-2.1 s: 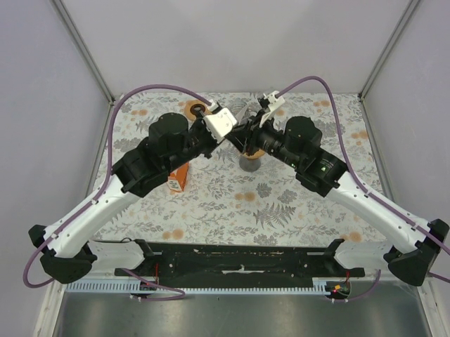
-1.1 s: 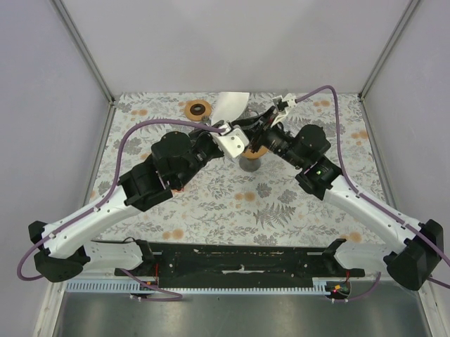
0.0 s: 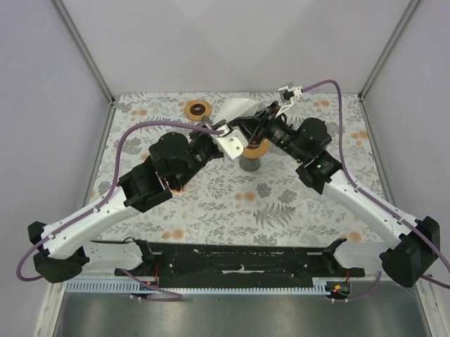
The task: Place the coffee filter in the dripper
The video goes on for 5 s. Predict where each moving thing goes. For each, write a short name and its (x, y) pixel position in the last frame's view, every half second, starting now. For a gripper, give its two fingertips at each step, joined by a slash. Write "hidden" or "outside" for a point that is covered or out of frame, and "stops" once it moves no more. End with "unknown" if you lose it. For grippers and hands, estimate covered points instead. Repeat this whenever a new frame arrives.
white paper coffee filter: (235, 112) (239, 110) (241, 108) (242, 104) (240, 98) (238, 94) (238, 94) (237, 94) (236, 91) stops
left gripper: (219, 122)/(224, 124) (221, 112)/(227, 120) (223, 106)/(229, 118) (225, 105)/(230, 116) (226, 105)/(230, 113) (226, 99)/(230, 108) (227, 94)/(235, 105) (229, 95)/(240, 104) (229, 90)/(239, 99) (228, 86)/(238, 94) (227, 82)/(239, 91)
right gripper: (235, 126)/(236, 119) (235, 122)/(239, 116) (235, 119)/(239, 114) (234, 115)/(239, 110) (238, 113)/(244, 107) (242, 111)/(247, 104) (243, 109)/(248, 103) (243, 107)/(248, 102) (246, 105)/(250, 99) (248, 103)/(252, 97) (249, 102)/(253, 96)

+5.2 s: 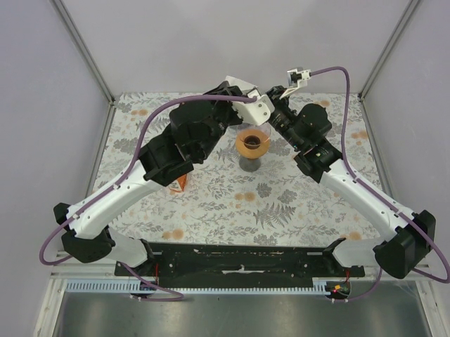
white paper coffee filter: (240, 89) (242, 88) (243, 87) (243, 100) (248, 119) (251, 126) (253, 126) (255, 126) (255, 126) stops
left gripper: (227, 81)/(240, 91) (231, 78)/(242, 90) (234, 77)/(244, 90) (236, 93)/(243, 96) (235, 114)/(241, 108) (236, 121)/(243, 112) (237, 123)/(246, 113) (234, 126)/(244, 118) (234, 127)/(244, 121) stops
right gripper: (250, 103)/(254, 96) (249, 100)/(253, 94) (252, 98)/(254, 91) (263, 113)/(275, 99) (261, 119)/(276, 109) (257, 117)/(267, 113) (259, 116)/(265, 114) (262, 121)/(267, 120) (261, 123)/(269, 123) (260, 114)/(271, 116) (256, 123)/(265, 125)

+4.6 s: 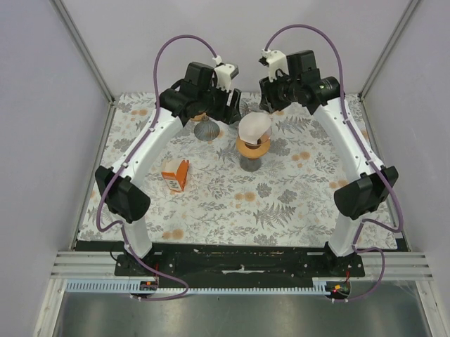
left gripper: (230, 124)/(240, 118) (232, 127)/(240, 124) (234, 128)/(241, 127) (233, 128)/(240, 127) (233, 130)/(240, 128) (233, 131)/(240, 129) (233, 131)/(240, 129) (233, 131)/(240, 129) (233, 130)/(240, 128) (234, 128)/(242, 125) (231, 123)/(243, 119)
right gripper: (261, 109)/(271, 112) (254, 129)/(262, 130) (252, 138)/(259, 139) (251, 140)/(258, 140) (247, 136)/(255, 137) (248, 137)/(264, 145) (249, 142)/(263, 153) (246, 146)/(251, 153) (244, 147)/(250, 154) (243, 148)/(248, 155) (241, 152)/(248, 159)

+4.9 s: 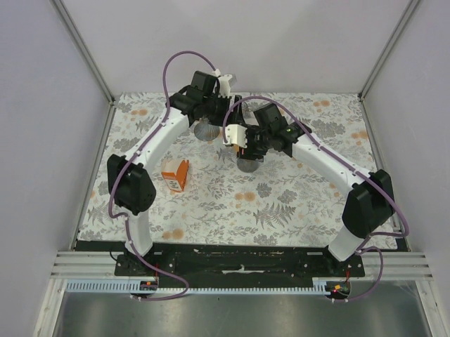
white paper coffee filter: (250, 131) hidden (251, 131) (251, 131) (258, 131) (301, 130) (325, 130) stops
glass dripper stand with wooden collar: (249, 147) (249, 147) (249, 147) (249, 147) (256, 146) (296, 145) (318, 145) stops
glass pitcher: (240, 116) (240, 116) (240, 116) (240, 116) (240, 116) (240, 116) (240, 116) (240, 118) (240, 122) (240, 126) (249, 145)
left gripper: (234, 124)/(245, 121) (218, 114)/(231, 111) (161, 109)/(175, 104) (146, 115)/(161, 109) (145, 117)/(160, 111) (145, 118)/(161, 111) (158, 115)/(172, 111) (173, 112)/(184, 110) (180, 112)/(190, 110) (187, 111)/(196, 110) (194, 111)/(201, 111)
right gripper: (241, 152)/(248, 159) (241, 151)/(249, 160) (215, 171)/(219, 178) (206, 177)/(210, 183) (220, 174)/(224, 179) (256, 164)/(262, 171) (264, 149)/(271, 155) (254, 137)/(260, 141) (251, 128)/(256, 132) (247, 120)/(252, 122) (256, 135)/(261, 137)

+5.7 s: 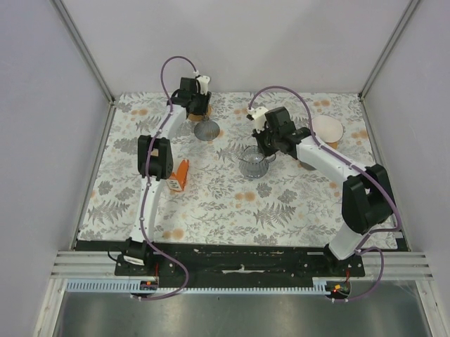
glass pitcher: (255, 162) (250, 170) (243, 180) (245, 184) stops
wooden ring holder: (198, 111) (198, 112) (193, 104) (197, 99) (209, 109) (221, 120) (227, 126) (223, 127) (236, 164) (242, 173) (243, 174)
left gripper: (199, 115)/(206, 114) (198, 116)/(203, 112) (191, 107)/(197, 104) (192, 104)/(199, 98) (204, 113)/(210, 107) (217, 122)/(222, 117) (223, 126)/(227, 121) (192, 98)/(201, 94) (180, 119)/(194, 114) (180, 127)/(194, 122) (191, 128)/(202, 124)
right gripper: (263, 154)/(268, 155) (258, 161)/(263, 163) (250, 170)/(256, 172) (243, 174)/(253, 177) (241, 160)/(248, 149) (239, 145)/(243, 120) (238, 132)/(239, 103) (229, 127)/(234, 117) (240, 160)/(245, 158) (246, 167)/(252, 165) (249, 161)/(257, 156)

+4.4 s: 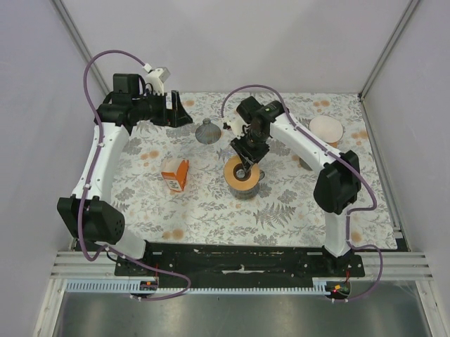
ribbed glass dripper cone: (208, 132) (208, 132) (208, 132) (208, 132) (208, 132) (209, 133) (221, 118) (231, 111) (234, 115) (234, 119) (239, 130)
left gripper: (178, 127)/(193, 121) (189, 128)/(200, 124) (199, 129)/(207, 126) (203, 123)/(209, 122) (204, 123)/(210, 121) (205, 124)/(210, 123) (210, 111)/(215, 108) (215, 104)/(219, 100) (212, 108)/(218, 103) (203, 112)/(215, 107) (212, 125)/(227, 120)
right gripper: (245, 168)/(250, 167) (248, 162)/(256, 158) (252, 156)/(262, 149) (257, 161)/(268, 153) (261, 163)/(272, 154) (266, 164)/(278, 156) (256, 140)/(269, 128) (245, 125)/(253, 114) (242, 128)/(245, 120) (243, 133)/(247, 127) (243, 148)/(247, 143)

